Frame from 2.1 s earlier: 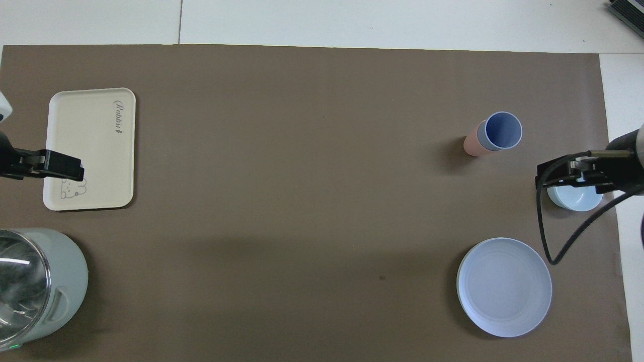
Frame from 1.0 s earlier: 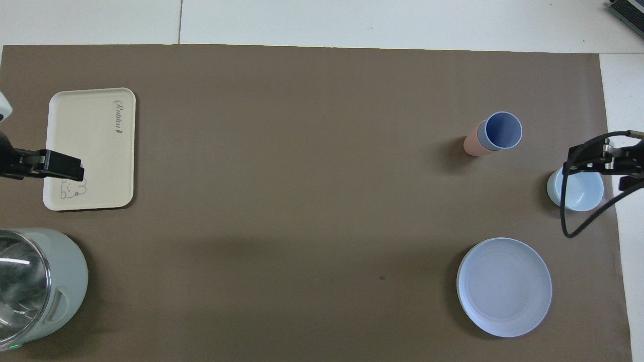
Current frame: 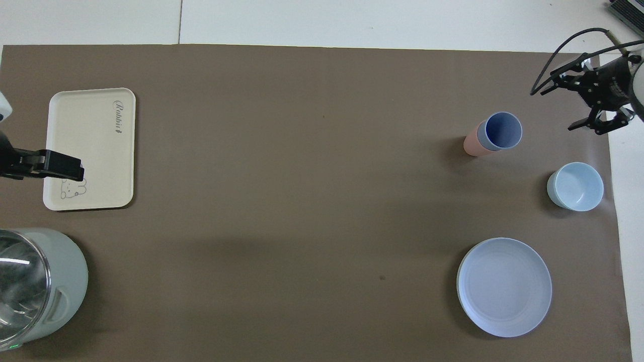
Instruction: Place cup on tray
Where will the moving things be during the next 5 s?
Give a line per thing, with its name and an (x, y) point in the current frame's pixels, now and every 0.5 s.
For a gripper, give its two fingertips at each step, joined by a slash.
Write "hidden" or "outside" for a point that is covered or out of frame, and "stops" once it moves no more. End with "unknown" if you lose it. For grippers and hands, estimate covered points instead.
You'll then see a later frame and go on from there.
blue cup: (493, 136) (493, 136) (493, 136) (493, 136) (491, 136) (483, 135) (439, 137) (373, 138) (317, 147) (288, 153) (285, 154)
pink cup: (483, 141) (483, 141) (483, 141) (483, 141) (481, 140) (474, 139) (431, 141) (369, 142) (317, 150) (292, 156) (289, 157)
robot's left gripper: (77, 174)/(21, 173) (77, 174)/(21, 173) (77, 174)/(21, 173) (77, 174)/(21, 173) (77, 174)/(21, 173) (77, 174)/(21, 173) (77, 174)/(21, 173) (77, 174)/(21, 173) (77, 174)/(21, 173) (133, 161)/(80, 168) (239, 144)/(191, 157)
robot's right gripper: (564, 125)/(542, 92) (532, 130)/(520, 97) (502, 151)/(492, 120) (498, 156)/(491, 124) (490, 158)/(483, 126) (476, 153)/(473, 124) (433, 155)/(426, 124) (368, 158)/(364, 123) (325, 172)/(322, 135) (292, 179)/(291, 141) (294, 177)/(294, 140)

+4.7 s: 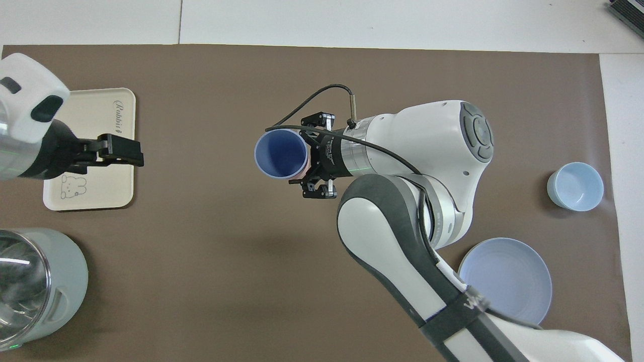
blue cup: (284, 155) (286, 154) (287, 154) (287, 152) (267, 144) (201, 131) (102, 128) (65, 133) (88, 148) stops
pink cup: (288, 157) (290, 157) (291, 157) (293, 156) (297, 154) (313, 146) (388, 128) (452, 121) (471, 130) stops
robot's left gripper: (176, 149)/(124, 162) (256, 146)/(211, 157) (276, 147)/(235, 158) (269, 151)/(255, 156) (255, 146)/(253, 147) (146, 133)/(144, 135) (10, 133)/(8, 135) (46, 138)/(44, 139) (67, 150)/(56, 154) (59, 154)/(17, 153) (114, 172)/(68, 165)
robot's right gripper: (294, 178)/(293, 140) (295, 177)/(294, 139) (295, 177)/(294, 139) (298, 177)/(296, 139) (300, 174)/(299, 137) (321, 162)/(321, 125) (394, 143)/(397, 109) (455, 139)/(462, 110) (467, 145)/(472, 117) (470, 146)/(475, 115) (525, 152)/(518, 116)

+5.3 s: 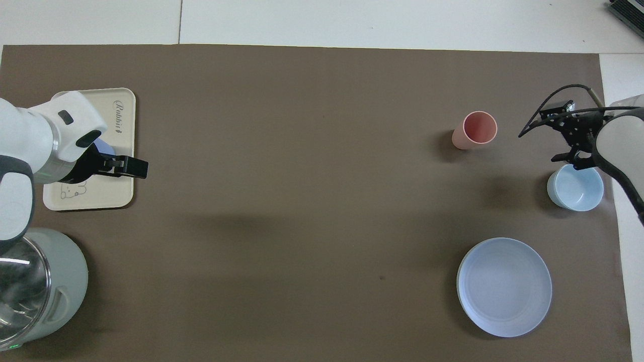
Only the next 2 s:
robot's left gripper: (141, 172)/(95, 169) (91, 172)/(34, 171) (85, 172)/(28, 172) (84, 171)/(27, 172) (79, 159)/(22, 160)
robot's right gripper: (552, 156)/(532, 125) (574, 161)/(532, 151) (595, 155)/(541, 156) (607, 155)/(548, 157) (602, 166)/(543, 163)

